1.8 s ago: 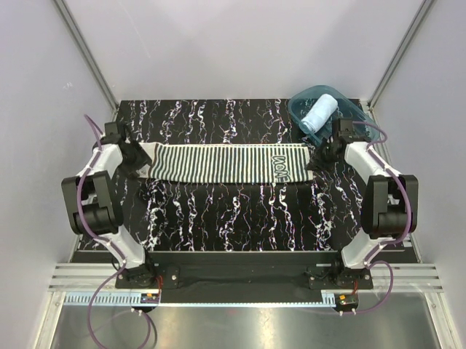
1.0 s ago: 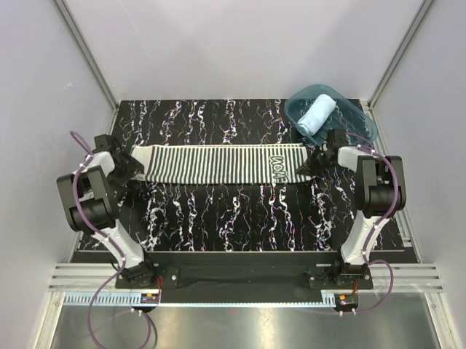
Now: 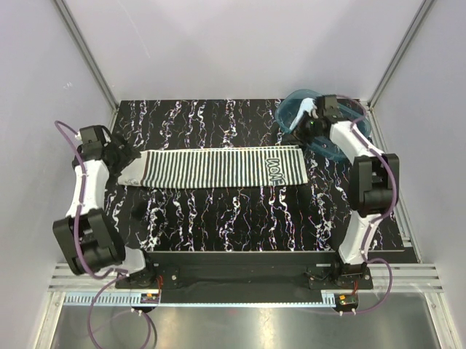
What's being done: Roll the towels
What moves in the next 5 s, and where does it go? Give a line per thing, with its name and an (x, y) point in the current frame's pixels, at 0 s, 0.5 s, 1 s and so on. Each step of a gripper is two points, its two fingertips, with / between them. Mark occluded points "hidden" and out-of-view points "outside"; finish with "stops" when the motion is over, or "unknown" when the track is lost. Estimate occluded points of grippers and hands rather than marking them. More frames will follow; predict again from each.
green and white striped towel: (215, 167) (215, 167) (215, 167) (215, 167) (215, 167) (215, 167) (215, 167) (218, 167) (223, 167) (213, 165) (200, 166)
translucent teal plastic bin: (323, 124) (326, 121) (347, 119) (357, 121) stops
rolled light blue towel: (304, 119) (310, 117) (334, 114) (345, 112) stops
robot's left gripper: (121, 173)/(139, 156) (131, 182)/(151, 168) (134, 180)/(154, 166) (136, 180)/(156, 166) (145, 175)/(166, 165) (147, 177)/(169, 167) (147, 177)/(169, 167) (147, 177)/(169, 167) (148, 177)/(170, 168) (143, 177)/(166, 167) (105, 178)/(127, 158)
robot's right gripper: (285, 140)/(286, 141) (278, 131)/(279, 132) (298, 119)/(301, 121) (298, 115)/(307, 122) (307, 156)/(312, 162) (301, 179)/(305, 184) (299, 178)/(304, 185) (301, 180)/(301, 180) (322, 172)/(322, 172) (256, 128)/(256, 128) (195, 139)/(195, 139)

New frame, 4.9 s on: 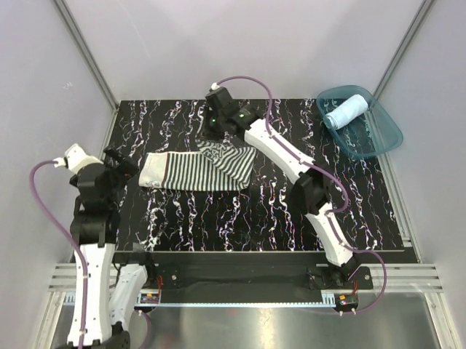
green and white striped towel: (201, 166) (192, 167) (189, 169) (189, 169) (189, 169) (189, 169) (189, 169) (189, 169) (203, 173) (223, 182) (227, 184)
robot's left gripper: (107, 176)/(129, 157) (106, 192)/(127, 173) (104, 193)/(125, 173) (106, 193)/(128, 174) (119, 190)/(142, 175) (131, 196)/(149, 179) (140, 195)/(152, 177) (146, 188)/(150, 180) (153, 190)/(159, 183) (151, 179)/(163, 170) (195, 162)/(209, 159)
robot's right gripper: (199, 138)/(199, 138) (169, 145)/(169, 145) (152, 165)/(153, 165) (162, 187)/(180, 185) (231, 160)/(249, 165) (229, 181)/(247, 186) (226, 184)/(242, 189) (224, 185)/(233, 189) (235, 191)/(235, 191) (266, 208)/(266, 208) (266, 208)/(266, 208)

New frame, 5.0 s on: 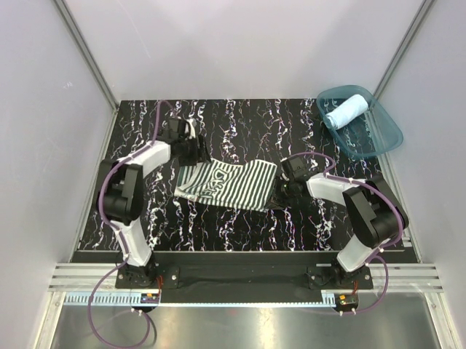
robot's left gripper: (196, 164)/(210, 161) (196, 163)/(214, 161) (202, 161)/(211, 160) (200, 158)/(203, 158) (185, 157)/(191, 157) (164, 162)/(185, 159) (169, 177)/(185, 173) (182, 183)/(194, 181) (180, 186)/(193, 183) (183, 189)/(183, 189) (170, 192)/(172, 192)

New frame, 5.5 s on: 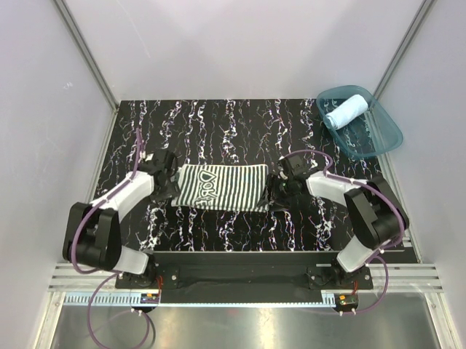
green and white striped towel: (221, 188) (222, 190) (223, 192) (223, 193) (223, 193) (222, 194) (223, 195) (220, 194) (215, 195) (207, 195) (203, 193)
robot's left gripper: (153, 202)/(172, 196) (180, 176)/(204, 177) (221, 188)/(243, 197) (243, 188)/(263, 201) (258, 206)/(274, 222) (254, 217)/(268, 229) (259, 221)/(261, 222) (250, 223)/(251, 223) (235, 225)/(236, 225) (219, 227)/(219, 226) (215, 227)/(215, 226)
robot's right gripper: (259, 206)/(271, 210) (271, 192)/(288, 197) (266, 189)/(272, 192) (266, 201)/(277, 207) (291, 186)/(310, 195) (293, 192)/(312, 200) (293, 193)/(311, 201) (284, 183)/(297, 190) (272, 179)/(281, 185) (251, 187)/(257, 190) (236, 206)/(236, 206)

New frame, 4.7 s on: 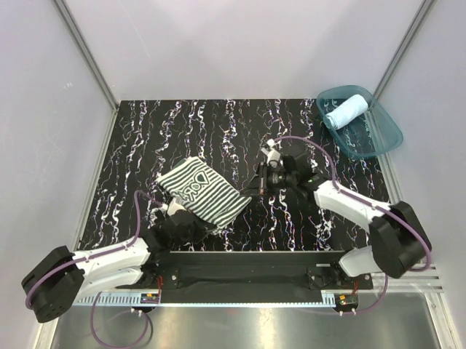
robot's left gripper: (215, 227)/(215, 226) (214, 227)/(215, 226) (212, 227)/(213, 226) (204, 214)/(221, 212) (220, 215)/(233, 222) (210, 212)/(231, 222) (204, 216)/(224, 222) (209, 200)/(229, 208) (216, 213)/(231, 221) (213, 219)/(228, 226) (211, 219)/(226, 223)
robot's right gripper: (241, 194)/(241, 194) (233, 208)/(233, 208) (228, 205)/(228, 205) stops

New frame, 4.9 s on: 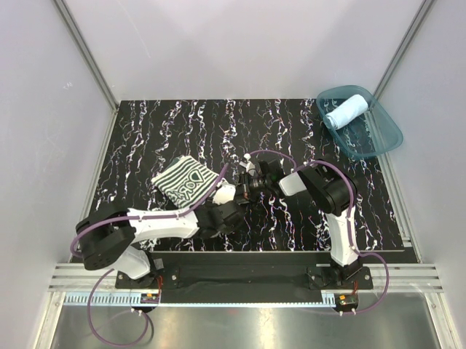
green and white striped towel: (197, 191) (197, 191) (203, 192) (237, 200) (238, 200) (236, 199) (234, 197) (230, 195) (226, 192) stops
robot's left gripper: (212, 219)/(225, 223) (214, 219)/(217, 220) (221, 221)/(222, 221) (255, 229)/(256, 229) (256, 228)/(257, 227) (252, 226)/(253, 225) (248, 223)/(249, 222) (236, 215)/(244, 212) (241, 207)/(254, 214) (231, 215)/(242, 222) (238, 220)/(239, 220)
robot's right gripper: (227, 203)/(227, 203) (234, 198)/(234, 198) (267, 171)/(273, 174) (283, 175)/(293, 180) (263, 202)/(265, 203) (256, 201)/(257, 201) (247, 204)/(248, 204) (244, 199)/(244, 199) stops

